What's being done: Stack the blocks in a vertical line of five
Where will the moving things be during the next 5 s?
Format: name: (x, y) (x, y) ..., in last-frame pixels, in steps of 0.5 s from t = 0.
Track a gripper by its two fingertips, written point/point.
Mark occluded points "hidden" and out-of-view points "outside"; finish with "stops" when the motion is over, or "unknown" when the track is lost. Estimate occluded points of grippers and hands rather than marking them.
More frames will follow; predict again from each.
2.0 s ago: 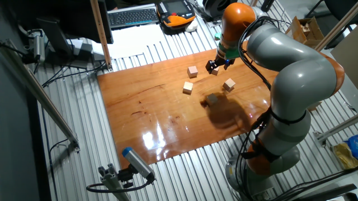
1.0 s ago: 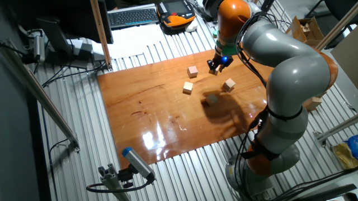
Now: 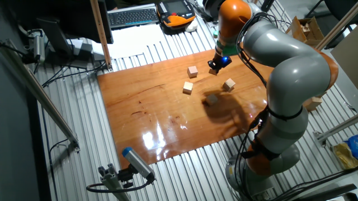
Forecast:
gripper: (216, 72)/(216, 72) (216, 71)/(216, 71) (215, 71)/(215, 71) (215, 71)/(215, 71) (214, 72)/(214, 72) (208, 72)/(208, 72) (199, 72)/(199, 72) (193, 73)/(193, 73) (190, 74)/(190, 74) stops

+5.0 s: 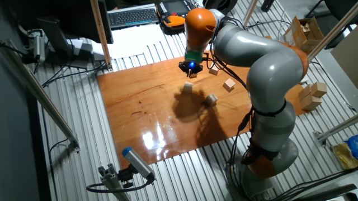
gripper: (188, 75)/(189, 75) (186, 75)/(191, 76) (183, 74)/(194, 77) (181, 75)/(196, 78) stops

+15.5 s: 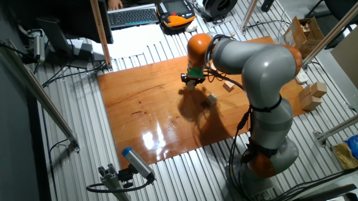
light wooden cube: (191, 85) (197, 85) (200, 85) (201, 84) (206, 83) (211, 81) (215, 80) (218, 82) (220, 81) (221, 80) (223, 80)
gripper: (186, 83)/(194, 84) (192, 83)/(200, 83) (195, 84)/(203, 83) (196, 82)/(204, 83) (201, 80)/(209, 80) (207, 80)/(215, 78) (211, 80)/(218, 77) (213, 81)/(219, 77) (213, 79)/(220, 77) (215, 78)/(222, 77) (217, 78)/(225, 78)

